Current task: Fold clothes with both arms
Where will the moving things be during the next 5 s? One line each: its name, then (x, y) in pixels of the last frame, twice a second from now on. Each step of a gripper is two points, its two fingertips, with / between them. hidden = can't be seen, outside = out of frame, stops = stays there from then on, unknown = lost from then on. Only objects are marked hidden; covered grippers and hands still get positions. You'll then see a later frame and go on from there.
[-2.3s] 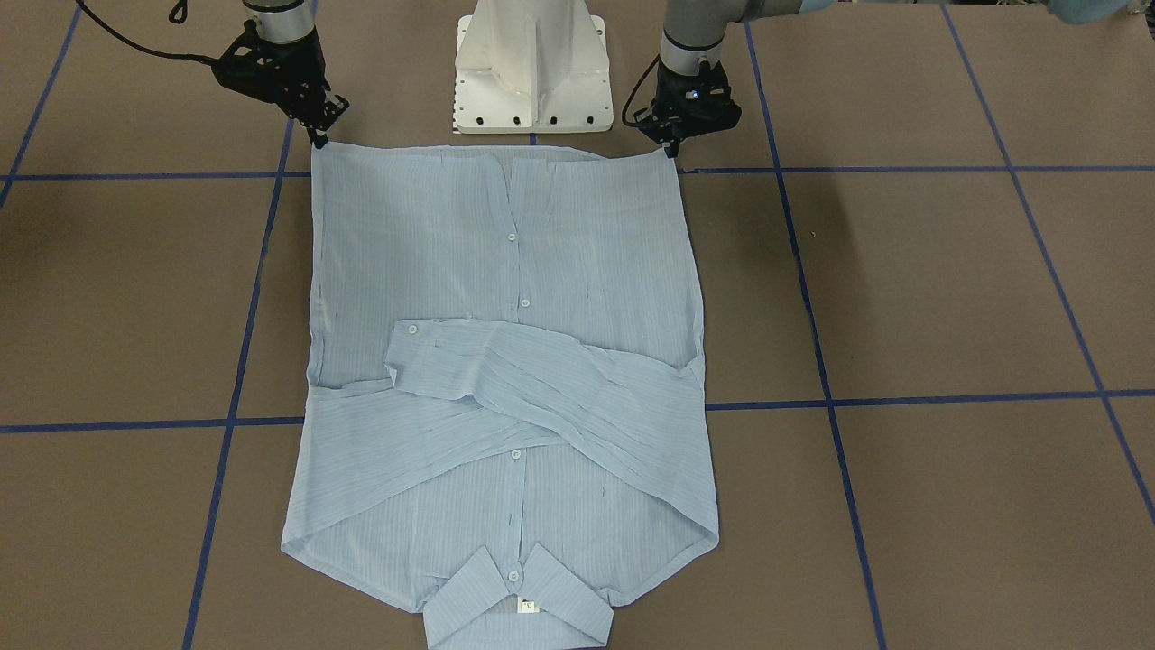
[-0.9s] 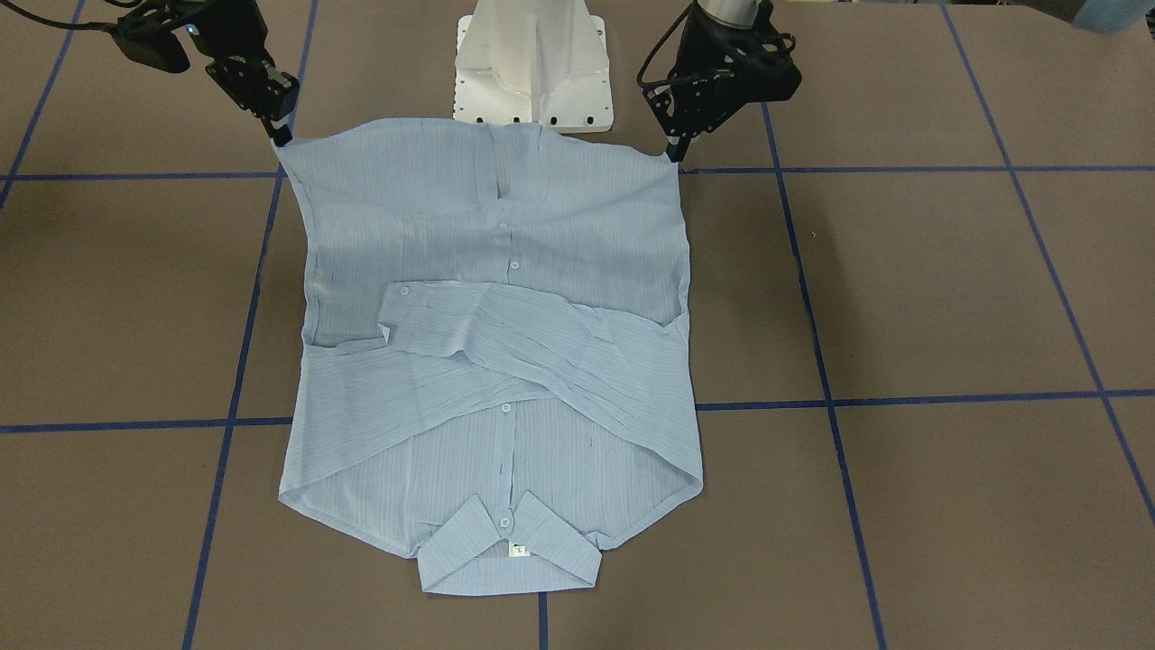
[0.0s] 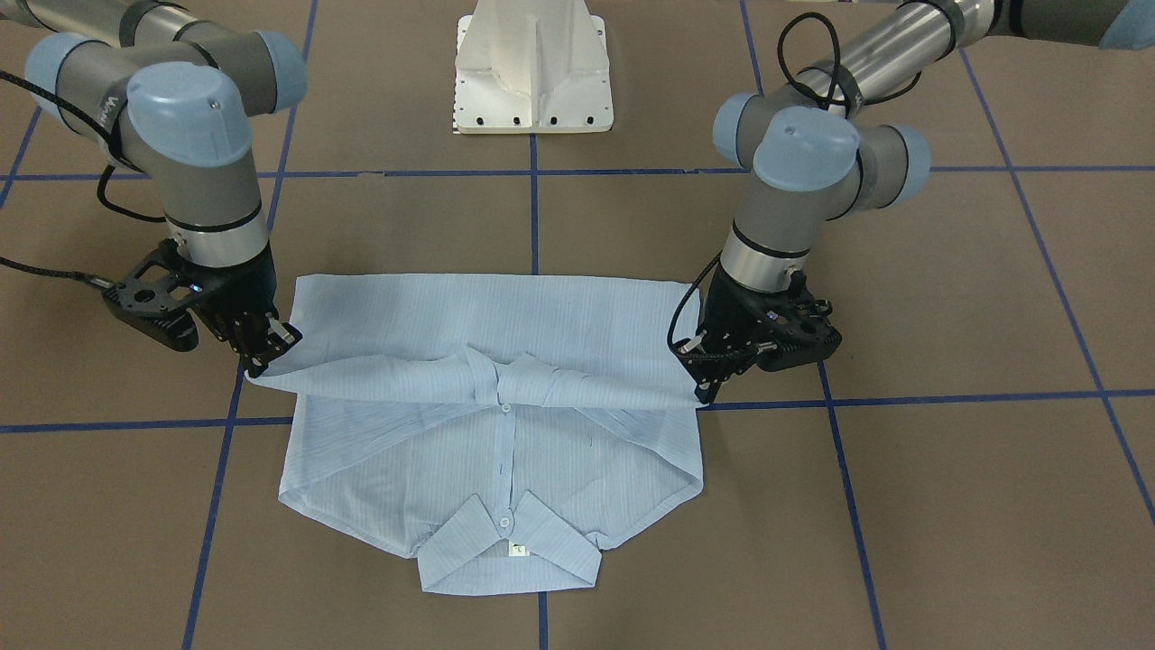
light blue shirt: (493, 412) (492, 419) (491, 427) (491, 428) (491, 428) (491, 428) (491, 428) (491, 428) (478, 406) (465, 382) (451, 359)
robot's left gripper: (704, 398)/(704, 398) (721, 465)/(721, 465) (716, 486)/(716, 486) (724, 489)/(719, 490) (764, 459)/(739, 463) (771, 452)/(746, 456) (772, 451)/(747, 456) (772, 451)/(747, 456) (772, 451)/(747, 456) (770, 451)/(745, 455) (761, 426)/(737, 428)
robot's right gripper: (256, 370)/(256, 370) (247, 458)/(247, 458) (242, 486)/(242, 486) (268, 487)/(249, 477) (284, 396)/(228, 368) (326, 318)/(281, 289) (326, 317)/(292, 293) (329, 321)/(299, 299) (320, 315)/(318, 314) (315, 289)/(315, 289) (315, 173)/(315, 173)

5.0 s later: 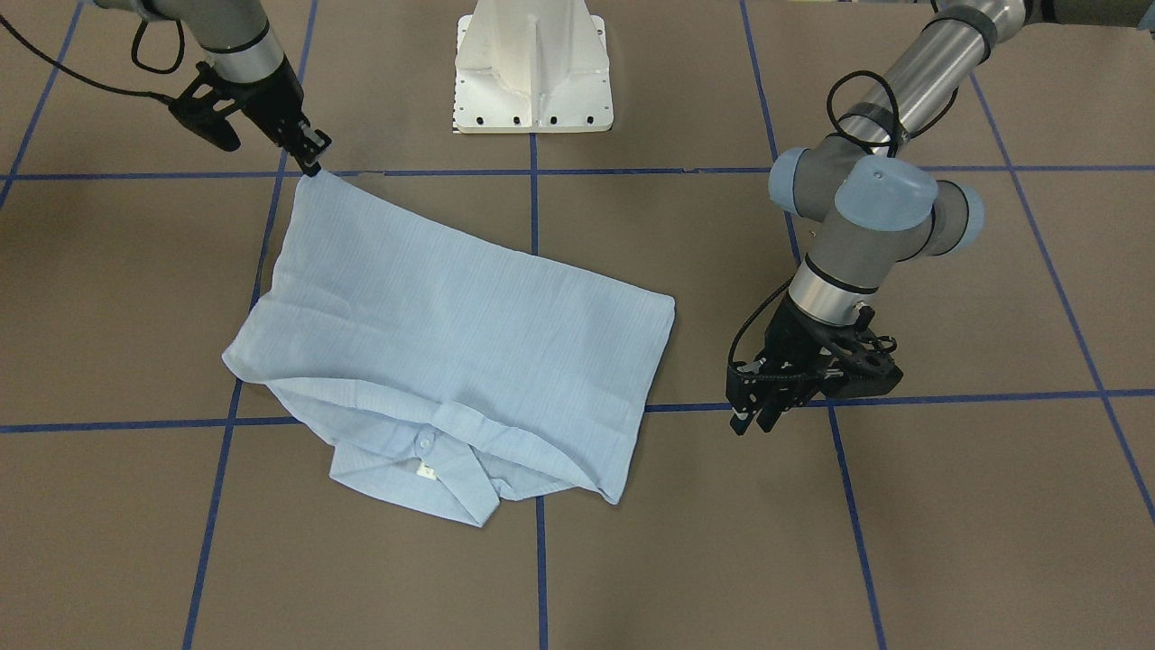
light blue shirt: (451, 359) (411, 256) (397, 220) (397, 220) (397, 220) (416, 241) (463, 292) (509, 342) (523, 358) stops
robot's left gripper: (761, 426)/(737, 428) (716, 323)/(691, 325) (641, 226)/(606, 232) (609, 220)/(574, 229) (603, 237)/(575, 245) (605, 261)/(603, 261) (648, 368)/(647, 368) (674, 513)/(673, 513) (704, 504)/(669, 510) (743, 407)/(707, 408) (747, 396)/(711, 396)
robot's right gripper: (315, 172)/(315, 172) (341, 34)/(340, 33) (359, 73)/(326, 50) (359, 183)/(316, 152) (328, 231)/(282, 201) (325, 241)/(278, 209) (328, 243)/(280, 212) (343, 242)/(295, 212) (422, 214)/(373, 189) (474, 190)/(439, 159) (489, 210)/(464, 175)

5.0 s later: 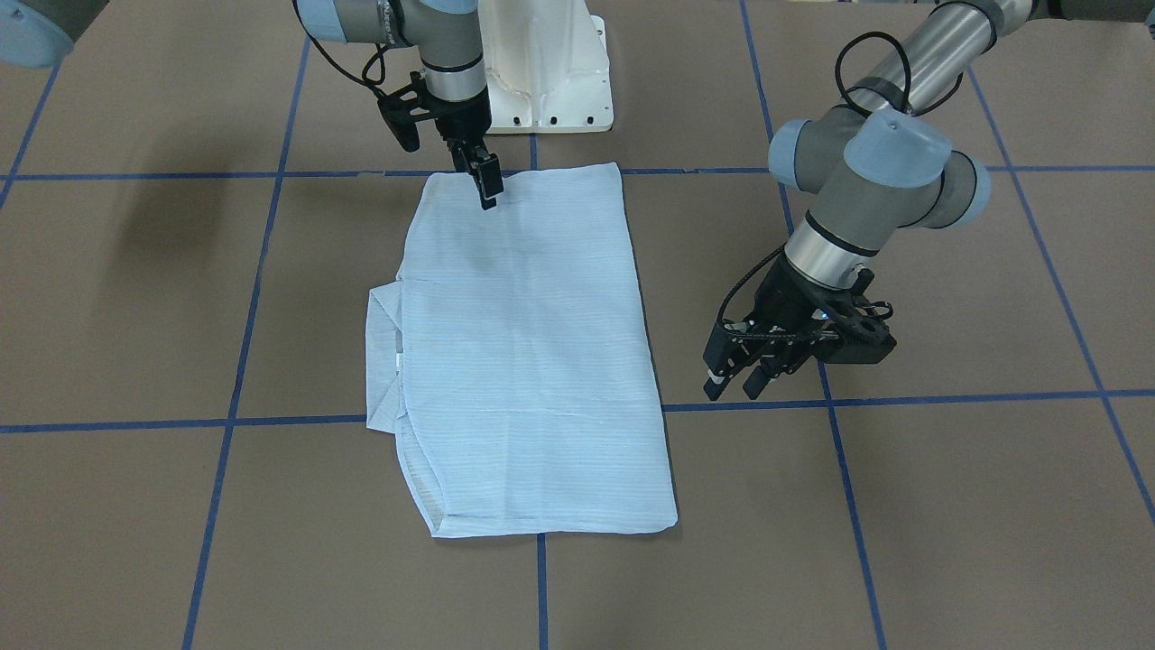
robot's left gripper: (747, 396)/(711, 396) (748, 396)/(711, 396) (750, 399)/(713, 400) (749, 398)/(713, 400) (745, 395)/(710, 397) (688, 307)/(658, 309) (629, 191)/(605, 198) (624, 162)/(602, 173) (615, 158)/(595, 168) (616, 165)/(597, 174) (617, 169)/(599, 178)
robot's right gripper: (489, 210)/(464, 175) (486, 208)/(461, 174) (481, 205)/(459, 174) (474, 202)/(461, 183) (467, 196)/(466, 196) stops

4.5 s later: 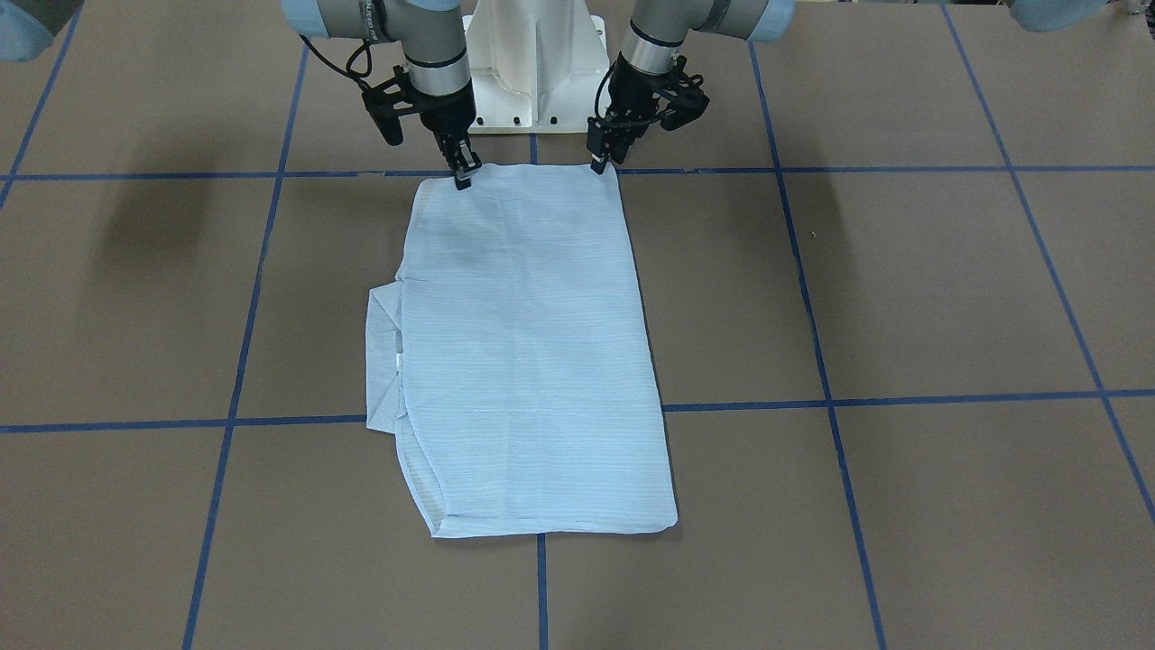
light blue shirt: (523, 358) (523, 358) (523, 358) (518, 340) (503, 298) (503, 323) (504, 348) (506, 365) (507, 379) stops
robot's left gripper: (616, 164)/(596, 174) (617, 169)/(599, 178) (608, 174)/(603, 177) (599, 159)/(599, 159) (586, 108)/(586, 108) (593, 176)/(593, 176) (608, 313)/(608, 313) (632, 416)/(631, 416) (676, 460)/(666, 465) (716, 471)/(691, 480) (800, 399)/(770, 397)
robot's right gripper: (463, 190)/(463, 189) (463, 189)/(463, 188) (464, 188)/(463, 188) (462, 171)/(462, 171) (442, 113)/(442, 112) (420, 176)/(420, 175) (447, 304)/(446, 303) (470, 423)/(469, 422) (455, 464)/(447, 451) (423, 495)/(389, 447) (302, 477)/(252, 435)

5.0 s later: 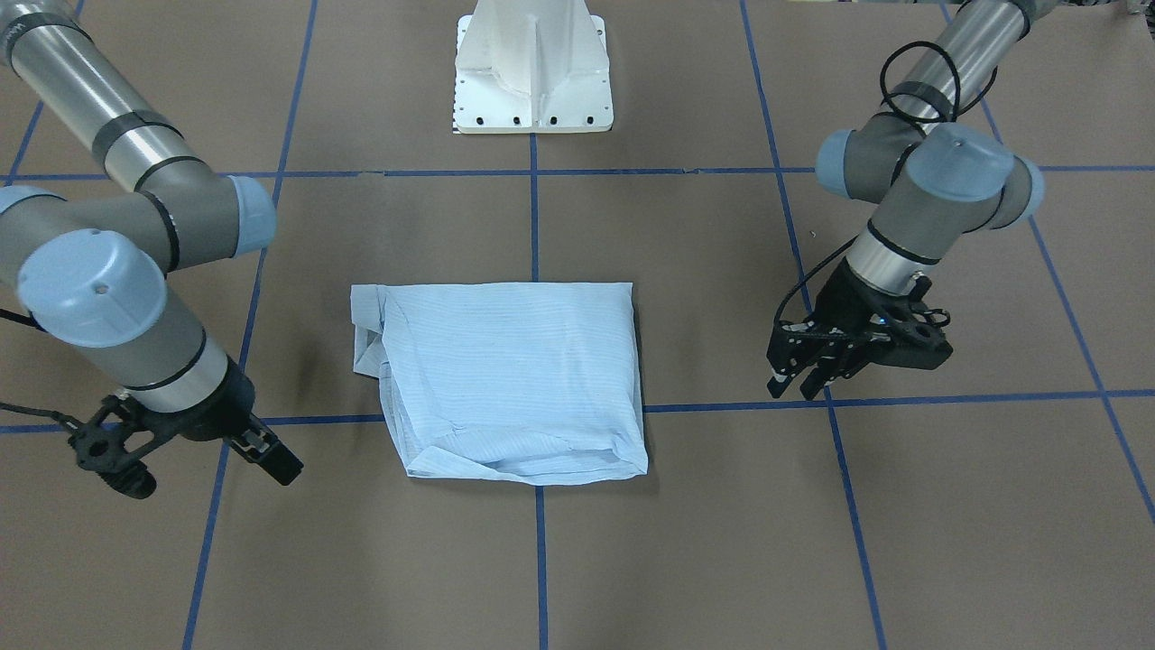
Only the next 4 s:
robot's left gripper: (801, 399)/(771, 397) (992, 363)/(942, 349) (1153, 308)/(1079, 283) outside outside outside outside stops
robot's right gripper: (301, 477)/(251, 435) (145, 407)/(76, 388) outside outside outside outside outside outside outside

